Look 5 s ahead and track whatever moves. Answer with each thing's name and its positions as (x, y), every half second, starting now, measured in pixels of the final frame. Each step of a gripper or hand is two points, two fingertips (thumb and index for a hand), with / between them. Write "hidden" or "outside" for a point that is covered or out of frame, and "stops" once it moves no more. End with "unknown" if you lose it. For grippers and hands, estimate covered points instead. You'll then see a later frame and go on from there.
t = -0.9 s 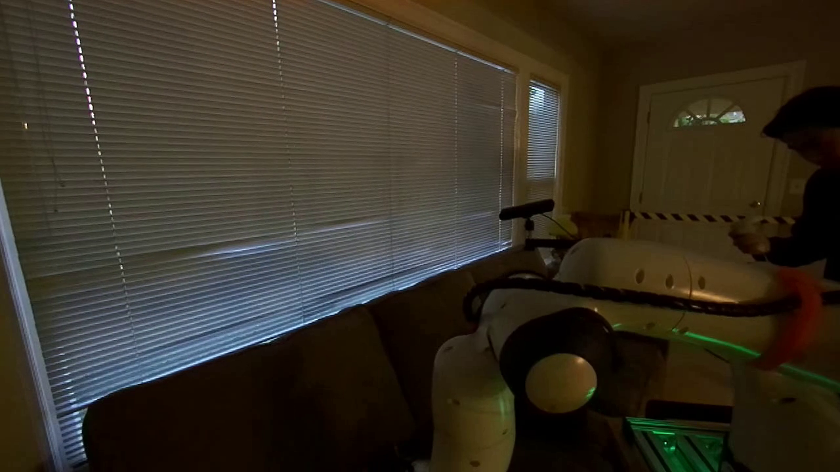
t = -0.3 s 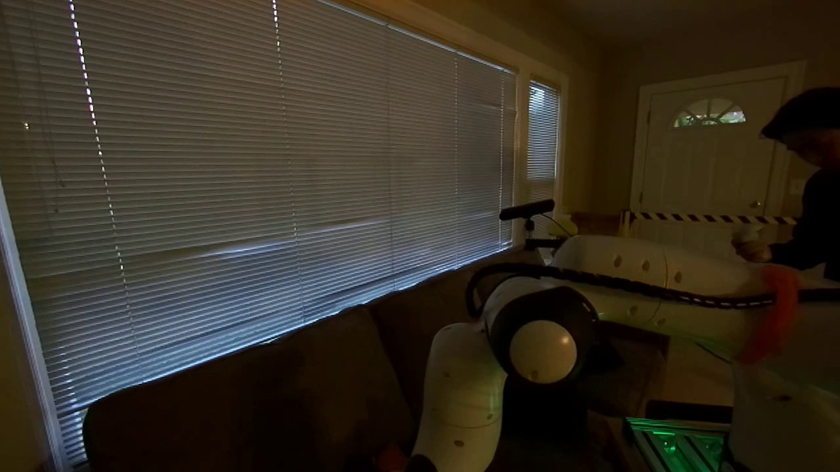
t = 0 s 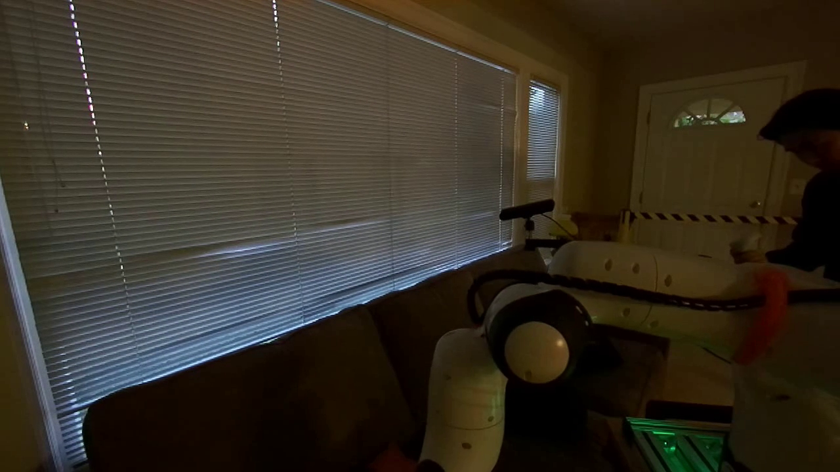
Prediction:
white VR controller: (745, 248) (744, 248) (744, 246) (740, 245) (733, 245) (728, 246) (724, 246) (719, 245) (720, 242) (722, 239) (724, 236)
human hand: (742, 250)/(734, 254) (740, 252)/(732, 256) (739, 250)/(731, 254) (737, 246)/(729, 251) (734, 245)/(724, 250) (729, 246)/(719, 253) (727, 246)/(717, 254) (723, 244)/(711, 250) (723, 240)/(712, 247) (725, 236)/(715, 243) (730, 234)/(721, 240)
gripper: outside outside outside outside outside/(378, 466) outside/(393, 461) outside/(398, 462) outside/(400, 462) outside/(403, 453) outside/(398, 453) outside/(404, 457)

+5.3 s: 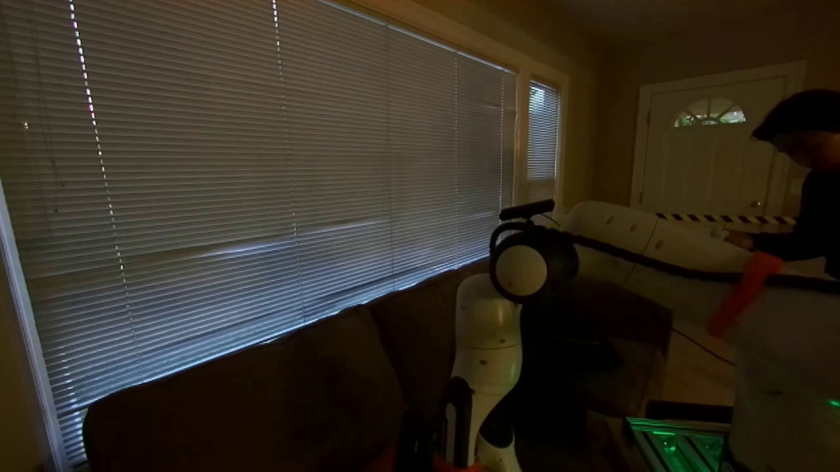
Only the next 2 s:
white VR controller: (726, 235) (731, 225) (739, 211) (756, 212) (783, 231)
human hand: (734, 232)/(724, 237) (739, 221)/(731, 229) (747, 208)/(739, 214) outside outside
gripper: outside/(411, 459) outside/(408, 457) outside/(406, 448) outside/(393, 436) outside/(395, 437)

